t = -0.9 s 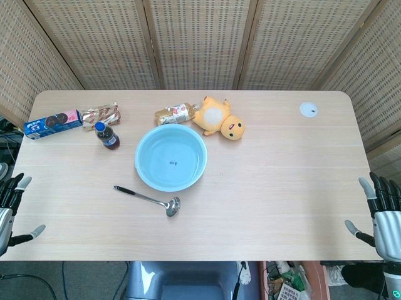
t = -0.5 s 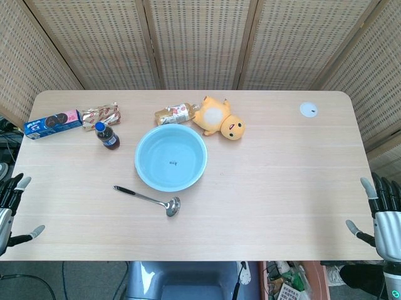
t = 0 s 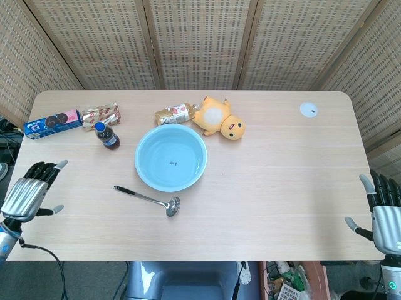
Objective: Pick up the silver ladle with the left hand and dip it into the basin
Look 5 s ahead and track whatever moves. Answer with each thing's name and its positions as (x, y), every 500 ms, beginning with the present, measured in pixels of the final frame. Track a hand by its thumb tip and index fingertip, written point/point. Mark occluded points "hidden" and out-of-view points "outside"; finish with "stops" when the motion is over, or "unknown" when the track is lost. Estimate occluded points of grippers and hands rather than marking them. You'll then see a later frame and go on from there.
silver ladle with black handle: (150, 200) (150, 200) (150, 200) (150, 200) (150, 200) (150, 200) (148, 203) (144, 206) (147, 201) (155, 178) (156, 151)
left robot hand: (63, 206)/(67, 161) (85, 193)/(100, 164) (105, 193)/(113, 178) (117, 194)/(122, 184) (125, 196)/(131, 187) (127, 197)/(131, 190) (126, 196)/(130, 190) (119, 196)/(124, 189) (119, 191)/(124, 184) (124, 169)/(128, 162) (126, 144)/(130, 136)
right robot hand: (347, 218)/(361, 176) (347, 216)/(360, 174) (348, 216)/(363, 174) (350, 216)/(364, 174) (350, 217)/(365, 174) (351, 217)/(366, 174) (351, 217)/(367, 174) (350, 217)/(365, 175) (349, 217)/(364, 175) (351, 217)/(366, 174) (356, 216)/(374, 173)

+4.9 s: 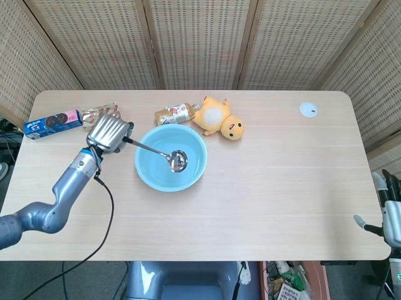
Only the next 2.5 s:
silver ladle with black handle: (155, 151) (160, 151) (161, 153) (160, 154) (162, 149) (162, 145)
left robot hand: (124, 144)/(128, 136) (132, 143)/(136, 136) (139, 146)/(143, 139) (140, 146)/(145, 139) (139, 143)/(143, 136) (134, 139)/(139, 132)

